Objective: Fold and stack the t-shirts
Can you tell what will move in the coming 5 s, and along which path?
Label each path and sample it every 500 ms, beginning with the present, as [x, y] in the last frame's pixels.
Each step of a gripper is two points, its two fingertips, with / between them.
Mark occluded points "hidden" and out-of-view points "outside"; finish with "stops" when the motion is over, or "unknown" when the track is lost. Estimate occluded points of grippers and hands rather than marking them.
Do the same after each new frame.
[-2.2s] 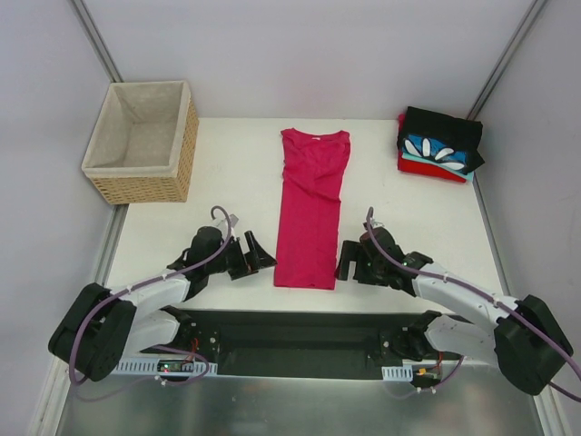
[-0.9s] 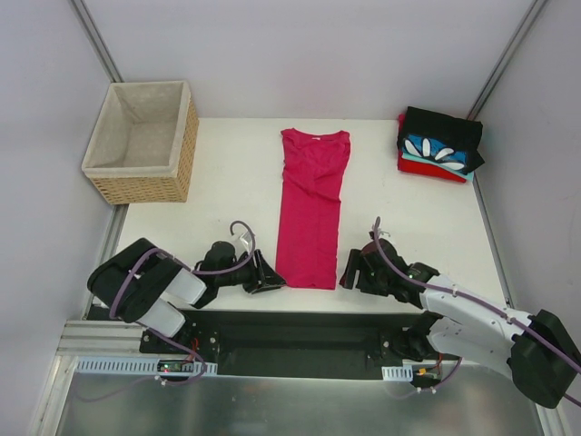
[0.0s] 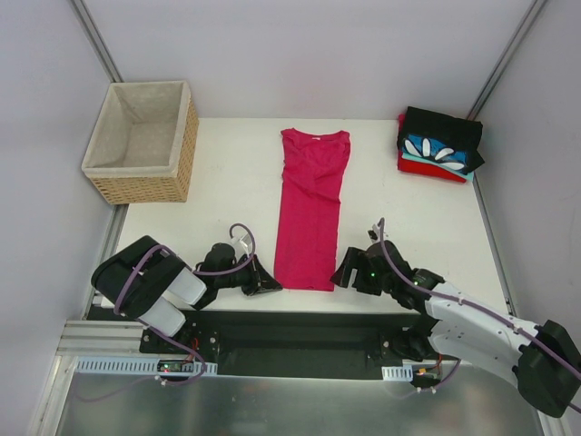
pink t-shirt: [311, 208] [311, 208] [311, 208] [311, 208] [312, 208] [312, 207] [312, 206] [314, 198] [315, 188] stops
robot's left gripper: [280, 286]/[280, 286] [280, 286]/[280, 286] [279, 287]/[280, 286] [279, 287]/[279, 287] [274, 287]/[274, 286] [275, 290]/[275, 290] [282, 280]/[282, 280] [290, 247]/[291, 247] [285, 231]/[286, 231] [293, 219]/[294, 219] [292, 204]/[292, 204]
robot's right gripper: [331, 279]/[353, 284] [324, 285]/[339, 290] [326, 286]/[335, 289] [327, 285]/[327, 285] [335, 286]/[335, 286] [330, 291]/[330, 291] [334, 279]/[334, 279] [346, 254]/[346, 254] [347, 225]/[347, 225] [336, 216]/[336, 216] [341, 205]/[341, 205]

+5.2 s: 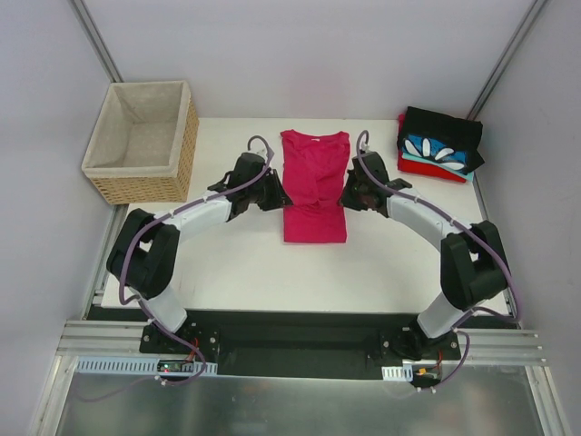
robot's left gripper: [292, 202]/[292, 202] [292, 201]/[293, 200] [281, 199]/[303, 192] [292, 190]/[313, 186] [300, 233]/[314, 227] [308, 230]/[318, 224] [307, 234]/[317, 228] [306, 232]/[315, 226] [305, 233]/[314, 228] [304, 234]/[313, 229] [302, 237]/[312, 232]
robot's right gripper: [340, 202]/[340, 202] [339, 198]/[339, 198] [331, 189]/[350, 195] [322, 177]/[344, 181] [331, 194]/[353, 199] [328, 193]/[349, 196] [321, 189]/[341, 193] [300, 198]/[319, 202] [295, 207]/[313, 213] [289, 185]/[306, 191] [307, 185]/[326, 189]

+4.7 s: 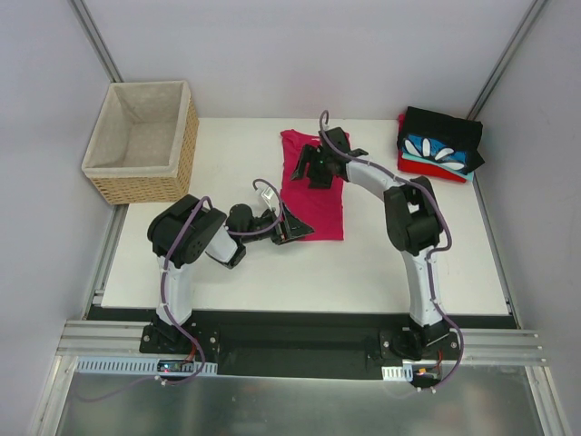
pink t-shirt: [314, 184] [314, 184] [314, 184] [314, 184] [314, 184] [314, 184] [314, 184] [314, 184] [314, 184] [313, 188] [309, 206]
robot's left gripper: [304, 234]/[313, 229] [301, 230]/[312, 226] [275, 242]/[294, 239] [269, 243]/[286, 236] [276, 240]/[289, 233] [279, 240]/[289, 233] [279, 240]/[289, 233] [279, 240]/[285, 236] [281, 235]/[284, 232] [281, 236]/[281, 236] [277, 259]/[277, 259]
robot's right gripper: [292, 179]/[309, 185] [317, 180]/[337, 184] [347, 231]/[368, 234] [352, 243]/[369, 251] [342, 236]/[355, 246] [337, 231]/[343, 236] [337, 234]/[337, 235] [337, 235]/[337, 235] [337, 235]/[337, 235] [337, 238]/[337, 238] [335, 258]/[335, 258]

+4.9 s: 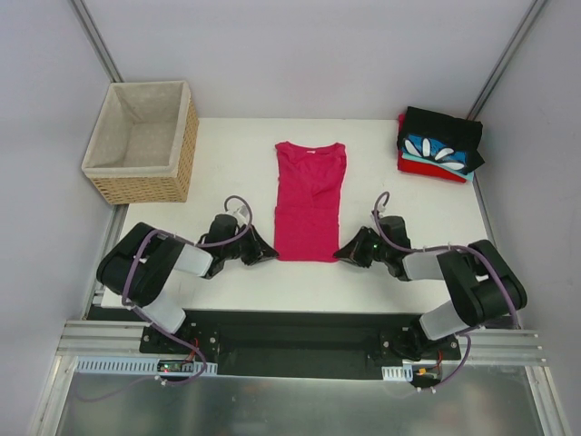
pink t-shirt: [309, 202] [311, 225] [311, 220] [311, 215] [311, 206] [311, 204] [311, 196] [311, 189] [312, 186] stops
robot's left gripper: [276, 255]/[276, 255] [280, 282]/[281, 282] [277, 274]/[278, 274] [278, 251]/[279, 251] [274, 215]/[274, 214] [279, 198]/[279, 198] [275, 171]/[275, 171] [282, 161]/[282, 161] [280, 157]/[286, 155] [271, 156]/[292, 147] [307, 179]/[324, 172]
robot's right gripper: [335, 255]/[335, 255] [339, 283]/[339, 283] [342, 275]/[342, 275] [345, 246]/[345, 246] [348, 217]/[348, 217] [343, 193]/[343, 193] [336, 169]/[336, 169] [341, 168]/[341, 168] [339, 162]/[339, 163] [336, 150]/[351, 156] [343, 168]/[358, 173]

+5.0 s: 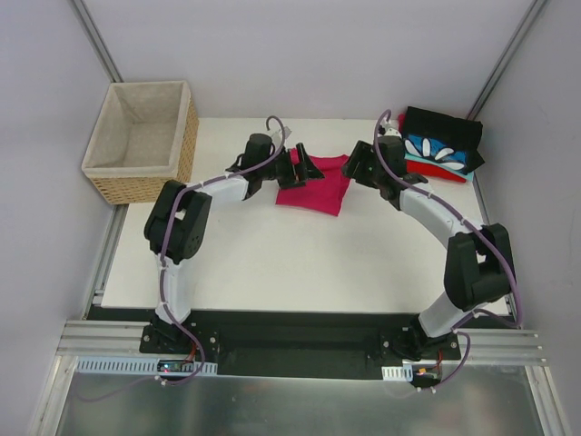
pink t-shirt: [313, 183] [313, 183] [321, 223] [318, 238] [316, 243] stops
robot's left gripper: [306, 182]/[324, 175] [305, 197]/[320, 190] [309, 239]/[324, 237] [305, 253]/[323, 252] [307, 244]/[322, 249] [300, 242]/[317, 249] [298, 244]/[315, 251] [298, 247]/[315, 253] [296, 229]/[317, 233] [293, 227]/[313, 227] [294, 226]/[313, 227]
robot's right gripper: [343, 168]/[359, 174] [345, 171]/[360, 176] [336, 186]/[352, 190] [319, 213]/[334, 216] [302, 226]/[316, 230] [286, 227]/[299, 231] [282, 216]/[296, 220] [300, 201]/[313, 206] [320, 202]/[335, 204] [323, 225]/[338, 228] [333, 234]/[347, 238]

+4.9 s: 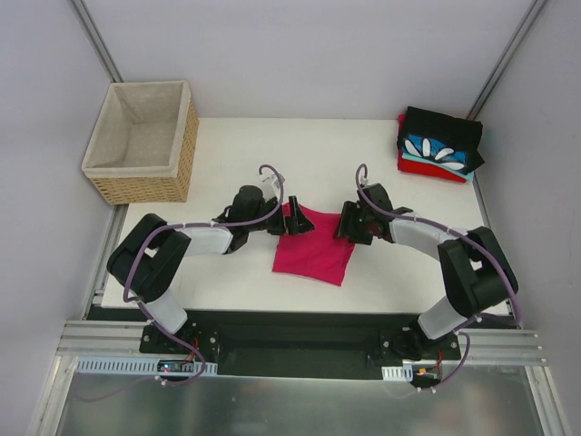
pink t-shirt: [316, 244] [313, 243] [313, 243] [313, 243] [313, 243] [313, 243] [313, 243] [302, 239] stops
stack of folded black, teal and red t-shirts: [438, 145] [438, 145] [438, 145] [438, 145] [438, 145] [438, 145] [438, 145] [438, 145] [436, 145] [427, 150] [395, 168]
robot's left gripper: [295, 225]/[314, 226] [292, 229]/[311, 231] [293, 219]/[312, 220] [290, 219]/[309, 219] [288, 221]/[308, 220] [308, 212]/[326, 215] [317, 239]/[334, 238] [301, 233]/[315, 229] [300, 233]/[314, 230] [294, 233]/[309, 230] [284, 233]/[301, 231]
robot's right gripper: [334, 235]/[348, 239] [336, 232]/[350, 235] [326, 219]/[341, 222] [320, 226]/[334, 229] [325, 221]/[339, 223] [378, 157]/[396, 164] [407, 138]/[424, 147] [427, 129]/[442, 137] [429, 137]/[443, 147] [421, 140]/[433, 153] [369, 156]/[388, 171]

